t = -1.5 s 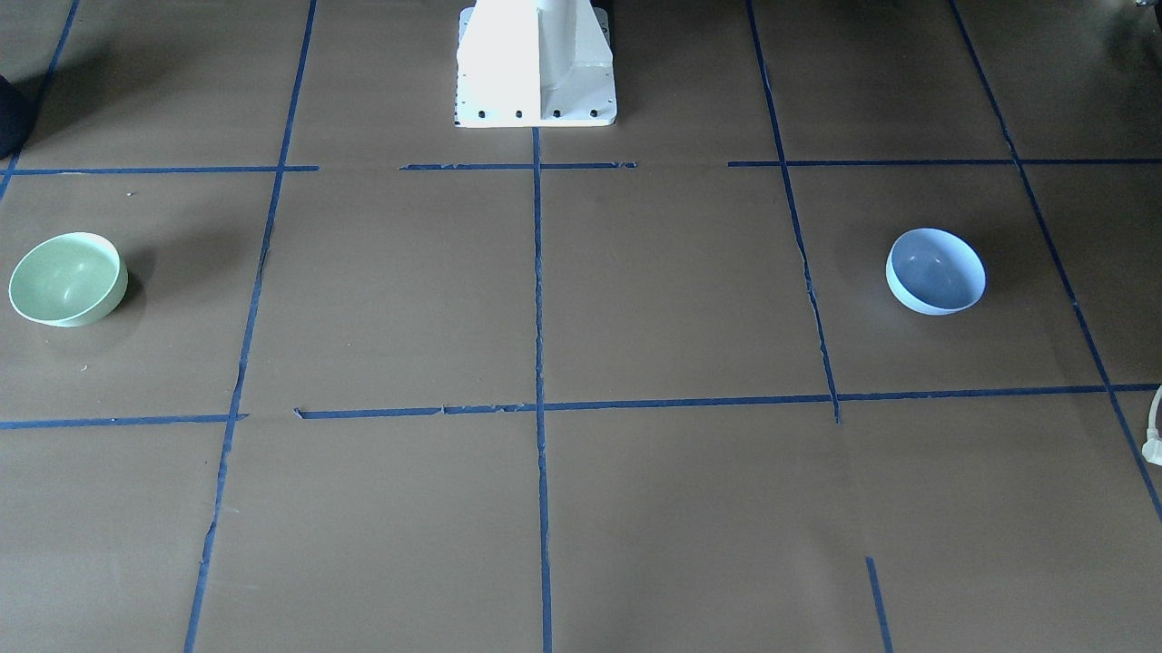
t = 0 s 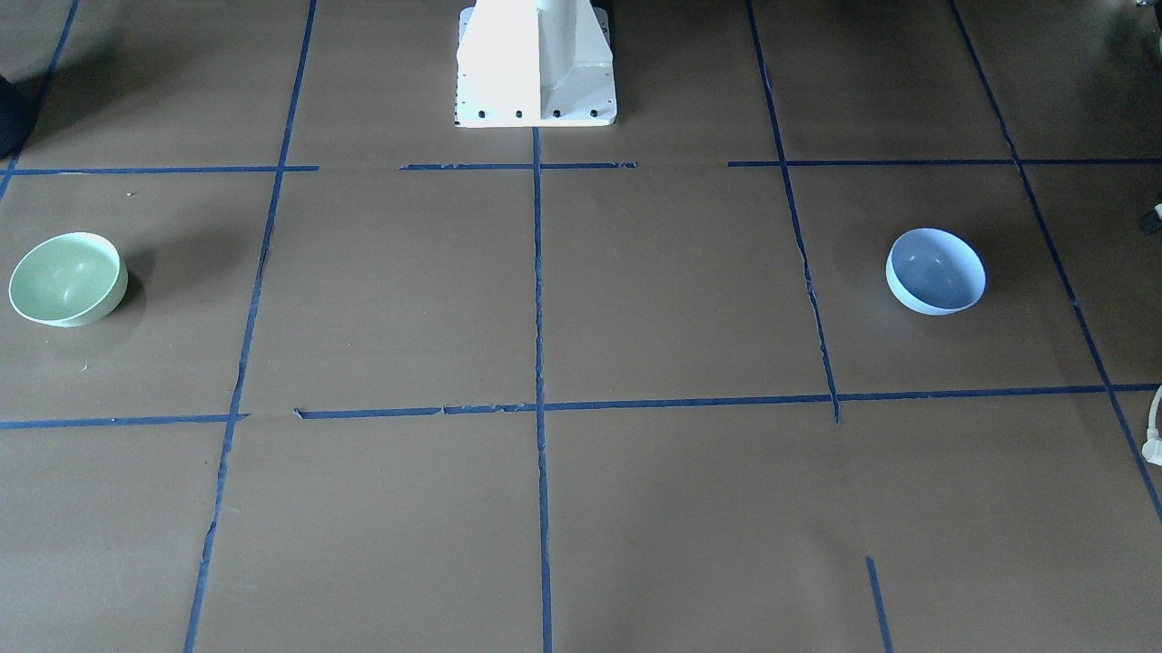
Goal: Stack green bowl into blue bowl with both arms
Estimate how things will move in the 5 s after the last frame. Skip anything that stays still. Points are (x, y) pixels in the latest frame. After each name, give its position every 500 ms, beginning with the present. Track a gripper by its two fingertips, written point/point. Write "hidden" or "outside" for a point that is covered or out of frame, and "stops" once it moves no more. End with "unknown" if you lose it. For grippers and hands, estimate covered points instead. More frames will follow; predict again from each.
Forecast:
blue bowl: (935, 272) (935, 272) (935, 272) (931, 273) (919, 275) (792, 285) (665, 295) (566, 302) (548, 298) (530, 294) (531, 294)
robot's left gripper: outside/(1147, 228) (1081, 251)/(1032, 255) (1005, 269)/(956, 275) (979, 275)/(934, 279) (949, 277)/(943, 278) (912, 271)/(909, 272) (733, 288)/(730, 289) (594, 293)/(591, 294) (567, 287)/(564, 288) (610, 283)/(569, 294) (692, 263)/(634, 283)

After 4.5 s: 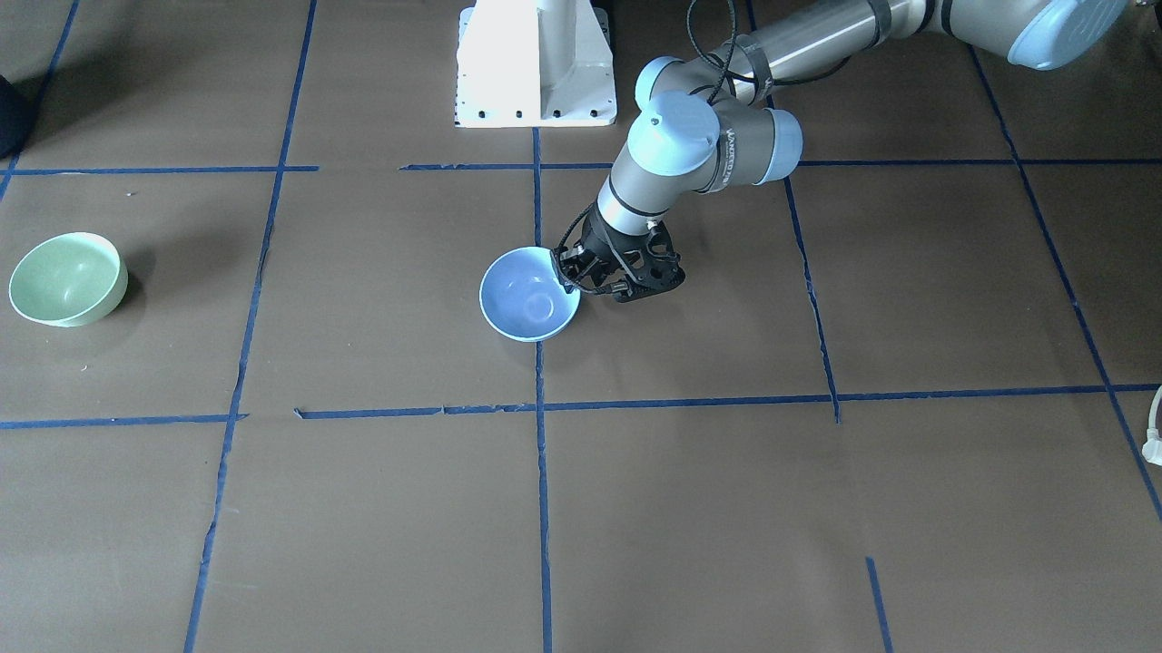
green bowl: (67, 279) (67, 279) (67, 279) (68, 279) (71, 278) (74, 277) (89, 279) (216, 308) (340, 313) (458, 284) (512, 265)
robot's left gripper: (610, 283)/(569, 294) (691, 264)/(634, 283) (762, 241)/(700, 256) (785, 241)/(722, 256) (786, 242)/(724, 257) (790, 244)/(728, 259) (796, 246)/(735, 262) (821, 247)/(760, 263) (877, 266)/(811, 276) (944, 282)/(876, 291) (1049, 288)/(974, 292)
robot's right gripper: outside outside outside (13, 277)/outside (49, 282)/outside (49, 286)/(21, 289) (50, 290)/(47, 290) (132, 336)/(130, 336) (327, 337)/(324, 338) (456, 294)/(454, 295) (494, 273)/(491, 274)

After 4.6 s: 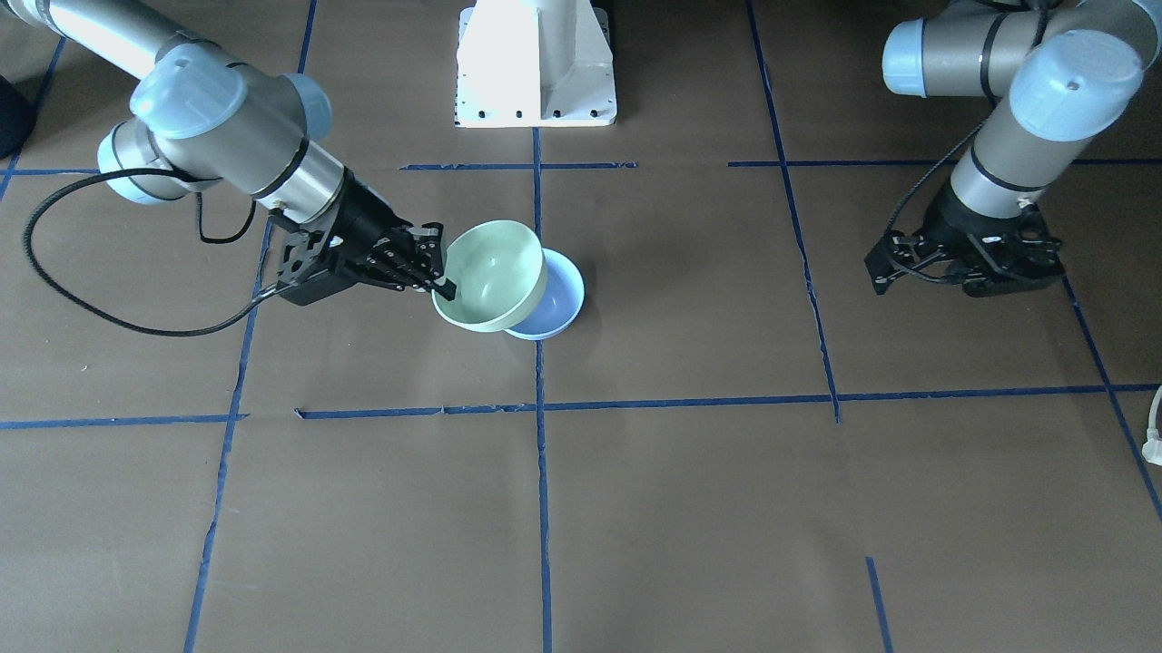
green bowl: (490, 276) (520, 262) (532, 267) (532, 287) stops
robot's left gripper: (981, 284)/(910, 290) (1058, 288)/(983, 292) (1070, 286)/(995, 291) (1080, 284)/(1005, 289) (1154, 269)/(1074, 268) outside/(1155, 247) outside outside stops
robot's right gripper: (475, 284)/(473, 285) (493, 273)/(491, 273) (497, 275)/(474, 281) (469, 289)/(409, 300) (369, 306)/(296, 315) (189, 305)/(108, 323) (17, 271)/outside outside outside outside outside

